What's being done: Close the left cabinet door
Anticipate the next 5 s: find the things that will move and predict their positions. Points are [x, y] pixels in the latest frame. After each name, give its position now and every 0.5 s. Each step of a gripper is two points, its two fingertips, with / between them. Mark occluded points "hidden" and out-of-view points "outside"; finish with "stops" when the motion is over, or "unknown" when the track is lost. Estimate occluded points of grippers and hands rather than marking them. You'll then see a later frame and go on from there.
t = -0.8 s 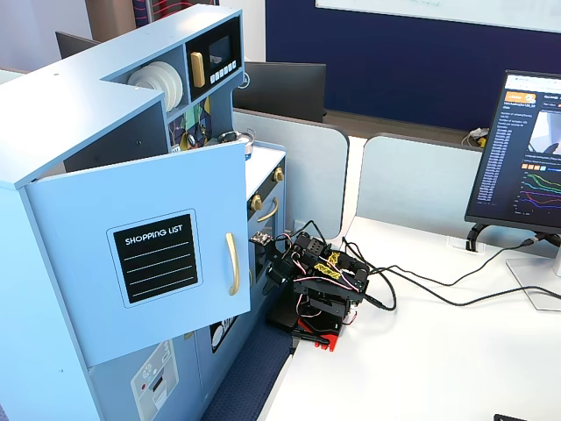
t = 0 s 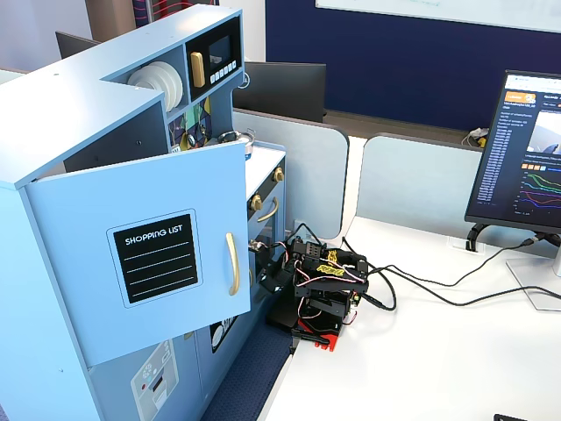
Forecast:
light blue cabinet door with shopping list: [150, 248] [150, 248] [150, 248] [150, 248] [142, 241] [133, 235] [120, 229] [114, 226] stops
black robot gripper: [252, 301]/[256, 303] [251, 310]/[258, 318] [261, 304]/[272, 310] [266, 303]/[280, 307] [232, 282]/[242, 288] [203, 264]/[210, 272] [199, 255]/[203, 263] [213, 258]/[216, 263] [245, 277]/[247, 280] [262, 292]/[264, 294] [264, 293]/[266, 295]

